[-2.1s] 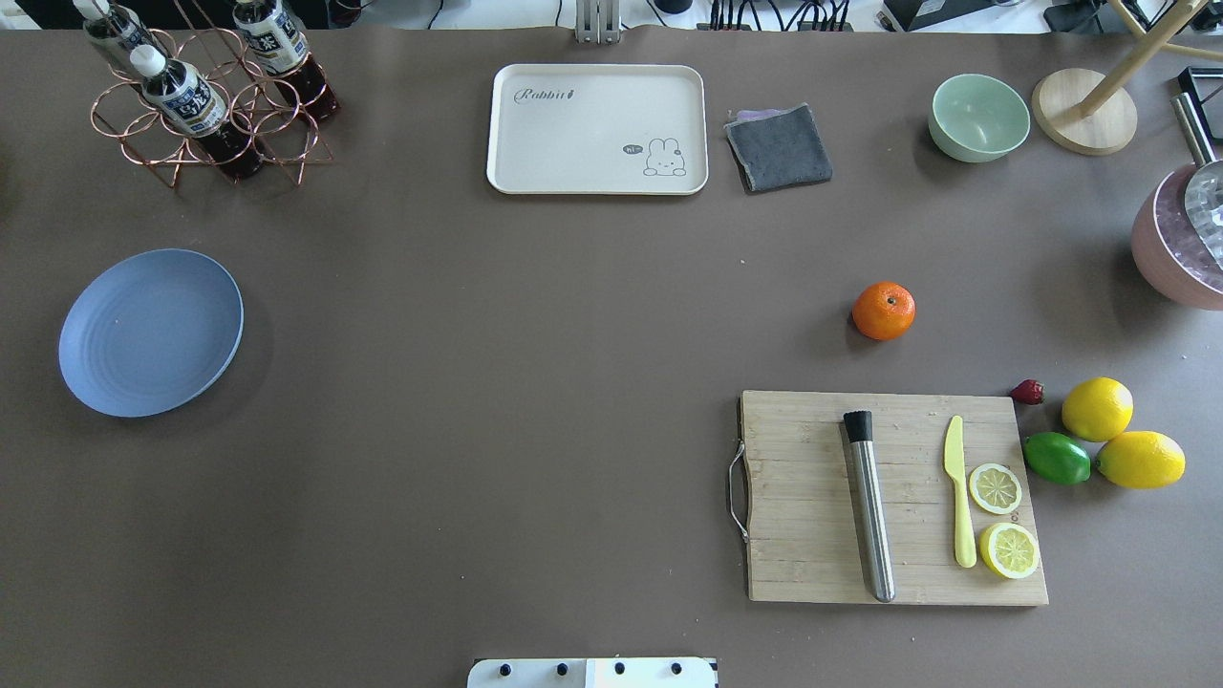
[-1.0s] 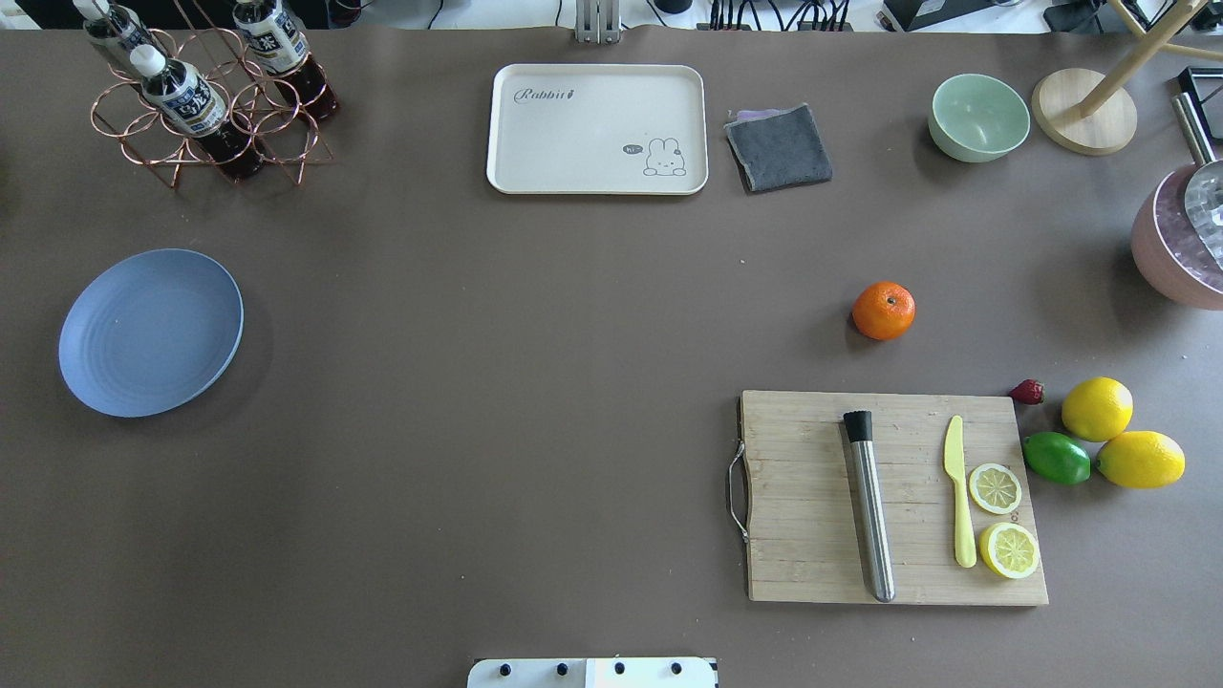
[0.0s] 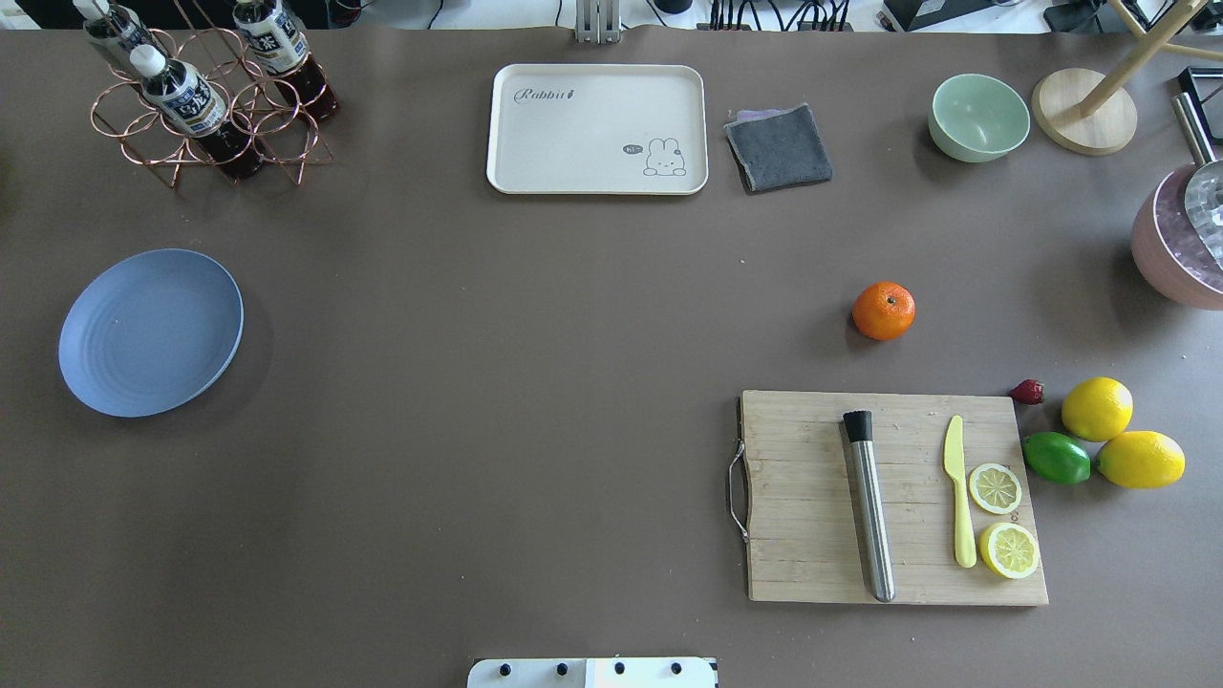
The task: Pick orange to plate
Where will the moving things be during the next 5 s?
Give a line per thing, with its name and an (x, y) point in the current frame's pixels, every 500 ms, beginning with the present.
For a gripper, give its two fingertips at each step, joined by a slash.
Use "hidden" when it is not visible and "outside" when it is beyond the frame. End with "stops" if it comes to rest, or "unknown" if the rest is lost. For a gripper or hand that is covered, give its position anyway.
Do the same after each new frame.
robot's left gripper: outside outside outside outside outside outside outside outside outside outside outside/(42, 312)
robot's right gripper: outside outside outside outside outside outside outside outside outside outside (1196, 192)/outside

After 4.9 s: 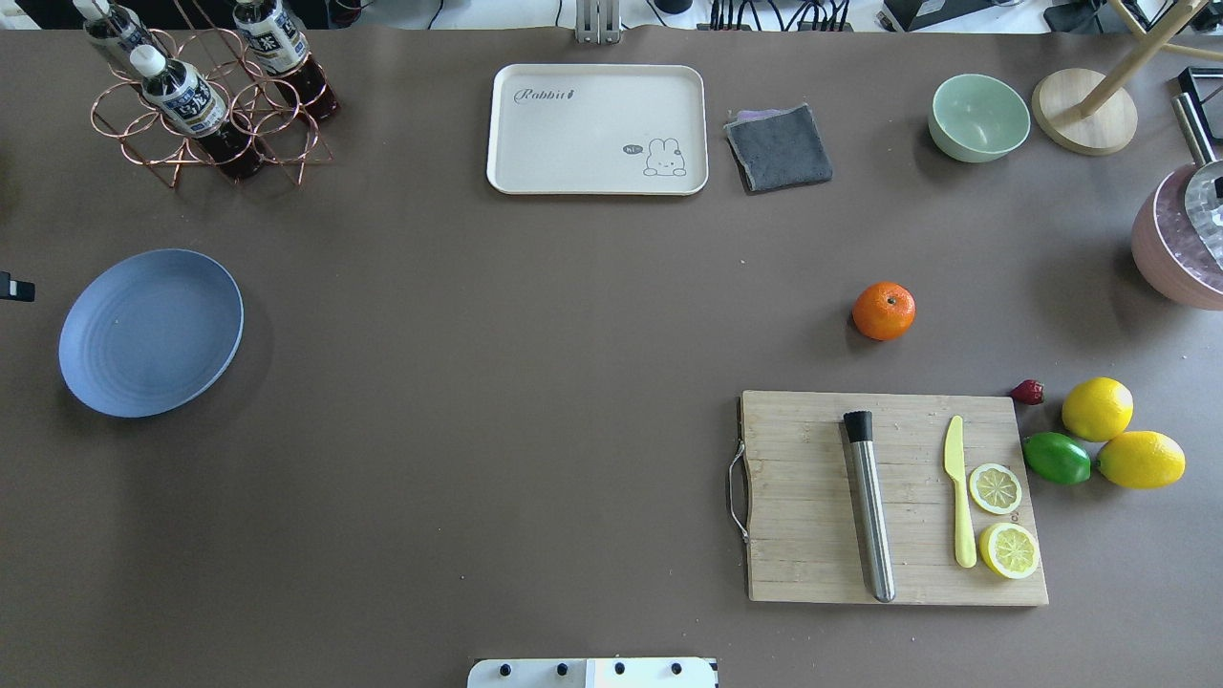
blue plate: (151, 333) (151, 333) (151, 333) (151, 333) (150, 337) (156, 340) (179, 324) (240, 292) (357, 271) (504, 283) (577, 330)
robot's left gripper: outside/(26, 307) (10, 327)/(69, 329) (34, 336)/(77, 339) (55, 342)/(79, 344) (59, 345)/(80, 347) (72, 347)/(74, 347) (97, 334)/(98, 334) (132, 302)/(134, 302) (262, 302)/(264, 302) (412, 323)/(414, 322) (493, 368)/(495, 367)
robot's right gripper: (1221, 190)/outside (1155, 198)/(1221, 206) (1129, 205)/(1196, 211) (1115, 209)/(1181, 215) (1112, 212)/(1178, 220) (1082, 219)/(1147, 227) (1044, 217)/(1110, 225) (982, 220)/(1049, 230) (883, 233)/(951, 244) (862, 248)/(930, 256) (868, 266)/(936, 272)

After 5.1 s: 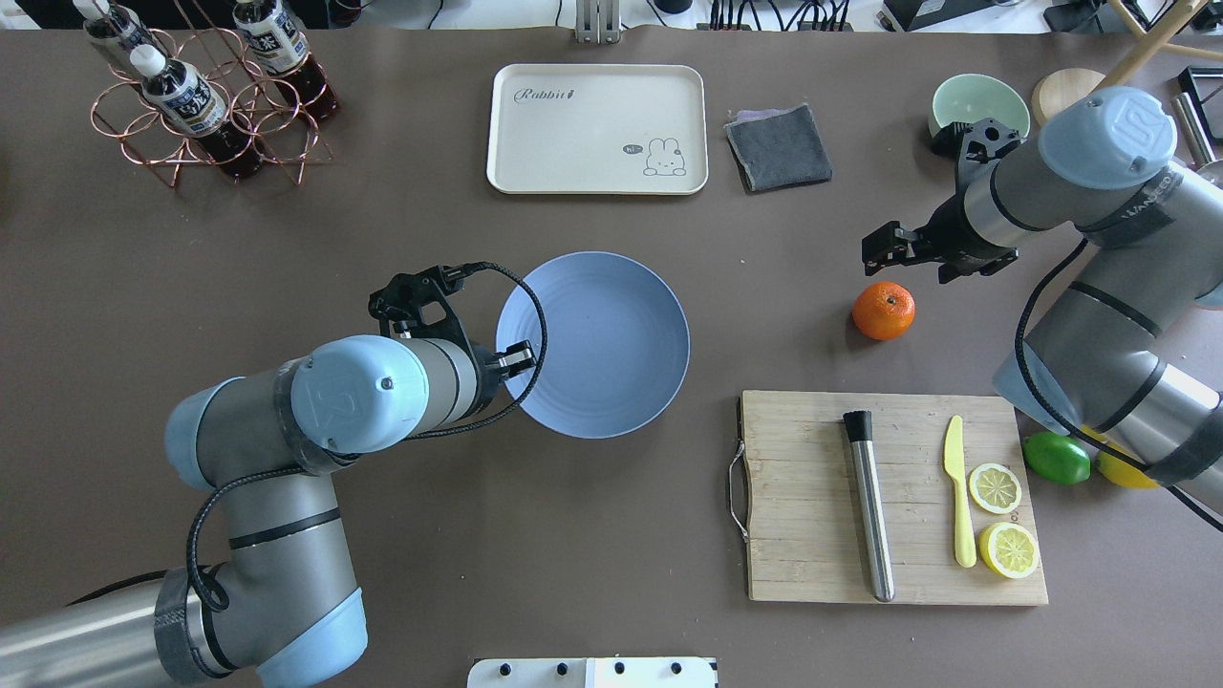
blue plate: (592, 344) (601, 370) stops
orange: (883, 312) (883, 312) (883, 312) (871, 306) (847, 295) (823, 285) (729, 315) (636, 345) (596, 361) (606, 365) (608, 365)
robot's left gripper: (501, 382)/(503, 381) (514, 403)/(518, 401) (483, 405)/(545, 383) (481, 399)/(548, 375) (475, 385)/(543, 362) (392, 325)/(464, 314) (258, 268)/(337, 263) (128, 223)/(214, 225) outside/(77, 212) outside/(59, 215) outside/(61, 215)
robot's right gripper: (868, 269)/(936, 276) (864, 282)/(931, 288) (854, 300)/(921, 304) (853, 307)/(917, 311) (843, 300)/(897, 304) (790, 280)/(846, 286) (675, 307)/(733, 314) (584, 341)/(643, 345) (563, 360)/(621, 362) (576, 366)/(632, 366) (563, 360)/(635, 360)

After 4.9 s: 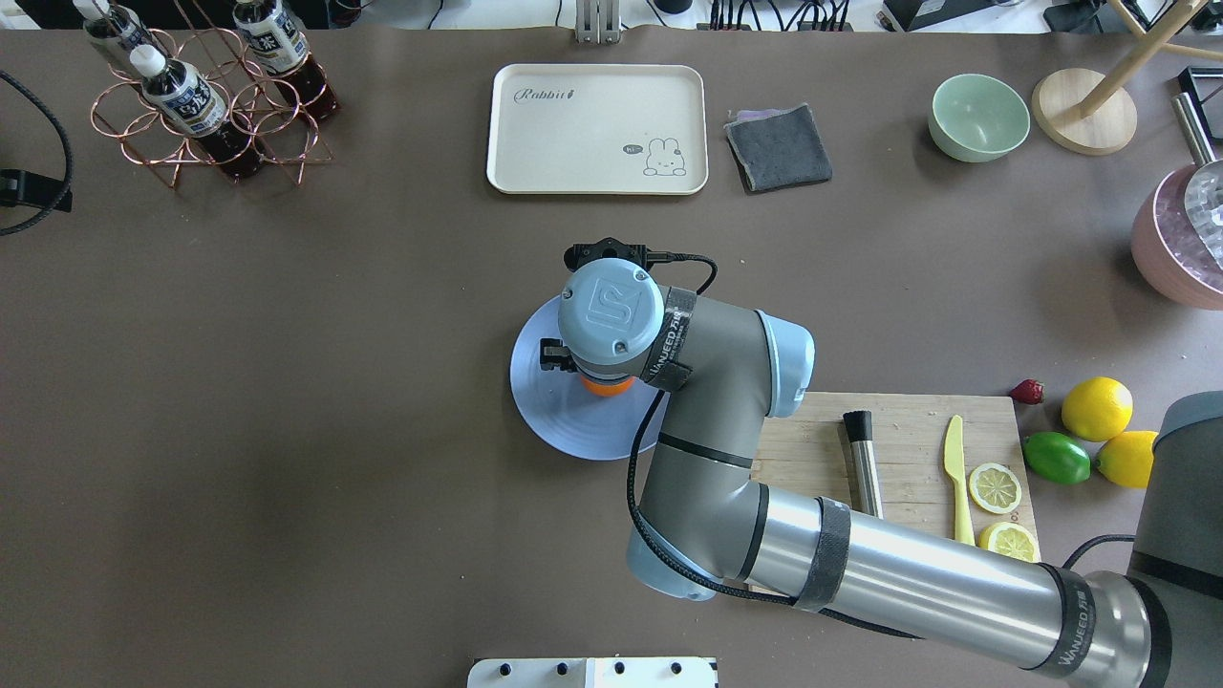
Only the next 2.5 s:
robot's left gripper: outside/(61, 215) outside/(21, 206) outside outside outside outside
robot's right gripper: (573, 364)/(637, 365) (550, 336)/(629, 339) (707, 272)/(795, 270) (1060, 220)/(1143, 204) outside outside

